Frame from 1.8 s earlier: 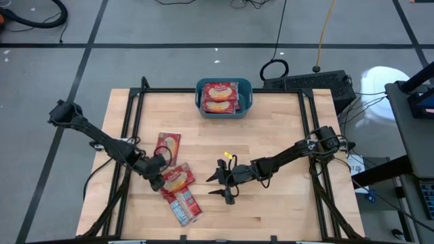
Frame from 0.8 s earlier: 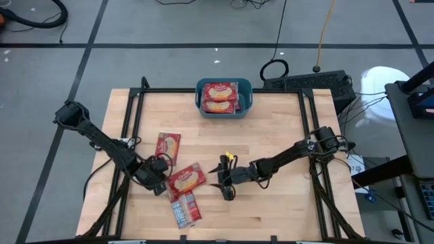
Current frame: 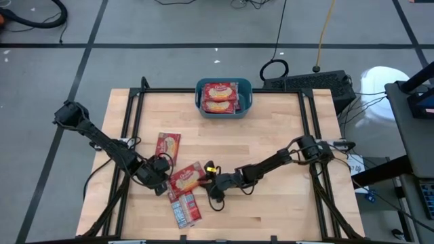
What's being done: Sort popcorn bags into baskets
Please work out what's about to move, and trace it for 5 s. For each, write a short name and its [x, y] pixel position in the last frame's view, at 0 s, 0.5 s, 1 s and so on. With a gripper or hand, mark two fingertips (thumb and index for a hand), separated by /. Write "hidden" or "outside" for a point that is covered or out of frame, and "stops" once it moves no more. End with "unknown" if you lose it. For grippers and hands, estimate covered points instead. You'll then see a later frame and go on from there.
red popcorn bag: [186, 179] [186, 179] [186, 178] [189, 175] [192, 168] [201, 176] [205, 173] [210, 174] [209, 179] [203, 184] [203, 184]
robot's left gripper: [170, 178]/[170, 178] [170, 178]/[170, 179] [173, 180]/[173, 181] [176, 172]/[178, 179] [186, 149]/[189, 161] [194, 148]/[193, 159] [203, 155]/[198, 165] [212, 157]/[204, 168] [214, 171]/[207, 178] [216, 170]/[216, 171] [210, 170]/[209, 170]
robot's right gripper: [203, 183]/[201, 178] [205, 181]/[202, 174] [203, 179]/[202, 178] [205, 175]/[205, 175] [201, 168]/[201, 168] [200, 172]/[200, 172] [205, 167]/[205, 167] [212, 169]/[212, 169] [214, 157]/[214, 157] [220, 146]/[220, 146] [219, 194]/[219, 186]

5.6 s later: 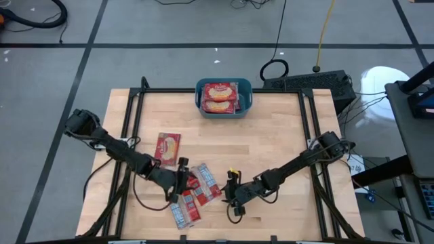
red popcorn bag: [203, 184] [201, 183] [200, 180] [198, 173] [196, 165] [200, 160] [206, 156] [212, 152] [213, 153] stops
robot's left gripper: [197, 178]/[195, 188] [195, 174]/[194, 180] [196, 173]/[195, 178] [197, 172]/[196, 179] [192, 168]/[191, 180] [193, 161]/[194, 164] [199, 160]/[199, 161] [208, 152]/[208, 153] [210, 150]/[210, 151] [205, 154]/[205, 155] [212, 152]/[212, 153]
robot's right gripper: [221, 200]/[220, 191] [217, 193]/[217, 184] [215, 184]/[215, 182] [212, 175]/[212, 175] [209, 166]/[209, 166] [208, 166]/[208, 166] [220, 162]/[220, 157] [227, 165]/[227, 155] [221, 160]/[222, 150] [222, 156]/[224, 145] [219, 156]/[219, 147]

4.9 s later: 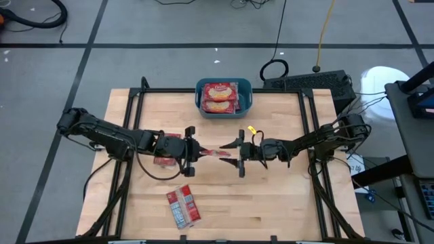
red popcorn bag: [214, 153] [219, 147] [223, 141] [226, 137] [229, 132] [228, 132] [230, 134] [229, 134] [229, 133] [219, 132] [206, 135]
robot's left gripper: [211, 152]/[211, 153] [215, 149]/[215, 152] [204, 132]/[208, 145] [198, 135]/[201, 146] [203, 138]/[205, 149] [210, 137]/[212, 149] [213, 134]/[214, 145] [215, 133]/[215, 140] [216, 137]/[216, 138] [206, 136]/[206, 137] [194, 138]/[194, 139]
robot's right gripper: [219, 157]/[219, 147] [219, 150]/[219, 149] [221, 140]/[221, 140] [227, 137]/[227, 136] [233, 131]/[233, 130] [230, 133]/[230, 132] [232, 135]/[232, 134] [232, 134]/[232, 133] [230, 133]/[230, 131] [225, 140]/[227, 130] [243, 144]/[245, 134]

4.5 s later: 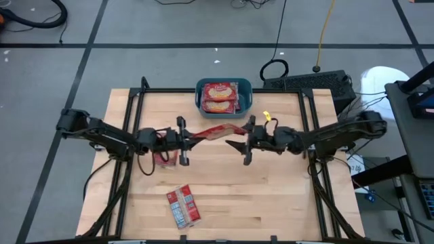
red popcorn bag: [219, 132] [206, 135] [210, 146] [210, 148] [210, 148] [216, 142] [220, 123] [221, 100] [222, 92] [222, 85] [222, 87]
robot's left gripper: [206, 136]/[206, 137] [194, 138]/[194, 139] [196, 147]/[196, 148] [196, 150]/[196, 151] [196, 149]/[196, 150] [198, 141]/[199, 147] [193, 130]/[198, 139] [193, 138]/[197, 145] stops
robot's right gripper: [225, 140]/[227, 130] [243, 144]/[245, 134] [226, 144]/[226, 134] [220, 149]/[219, 138] [218, 149]/[217, 145] [220, 144]/[220, 143] [230, 125]/[230, 125] [233, 100]/[233, 100] [232, 78]/[232, 77] [231, 83]/[231, 82] [230, 85]/[230, 85]

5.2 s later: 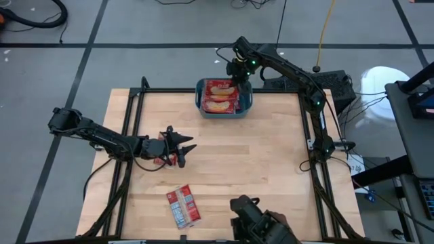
red popcorn bag: [222, 88] [219, 99] [217, 105] [217, 102] [222, 103] stops
operator's hand: [264, 220]/[267, 211] [259, 223]/[263, 215] [250, 243]/[255, 239] outside [244, 242]/[248, 237] outside [250, 238]/[255, 231] outside outside outside outside
robot's left gripper: [194, 139]/[197, 145] [194, 139]/[197, 146] [194, 141]/[197, 148] [194, 141]/[197, 148] [194, 141]/[197, 148] [194, 141]/[197, 148] [194, 140]/[196, 147] [192, 140]/[195, 146] [185, 140]/[189, 145] [172, 143]/[177, 147] [155, 150]/[162, 152]
robot's right gripper: [229, 87]/[229, 86] [226, 84]/[226, 78] [220, 113]/[219, 110] [222, 102]/[222, 100] [223, 94]/[223, 93] [221, 109]/[221, 109] [224, 93]/[224, 93] [220, 103]/[220, 103] [229, 136]/[229, 136] [234, 159]/[234, 159] [232, 168]/[232, 168]

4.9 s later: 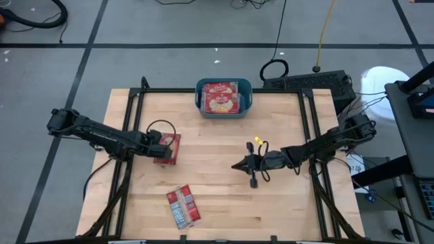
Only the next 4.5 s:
red popcorn bag: [167, 149] [167, 149] [180, 157] [180, 157] [180, 157] [181, 159] [188, 160] [199, 155] stops
robot's left gripper: [156, 148]/[162, 150] [156, 151]/[163, 153] [168, 154]/[174, 157] [160, 155]/[166, 161] [158, 157]/[166, 167] [162, 157]/[163, 159] [173, 152]/[173, 152] [187, 145]/[187, 145] [193, 140]/[193, 140] [188, 145]/[189, 147]
robot's right gripper: [231, 167]/[231, 167] [232, 168]/[232, 168] [232, 168]/[232, 168] [232, 169]/[232, 169] [233, 169]/[233, 169] [233, 169]/[233, 169] [233, 166]/[233, 166] [231, 166]/[232, 160] [225, 163]/[227, 155] [220, 159]/[223, 151]

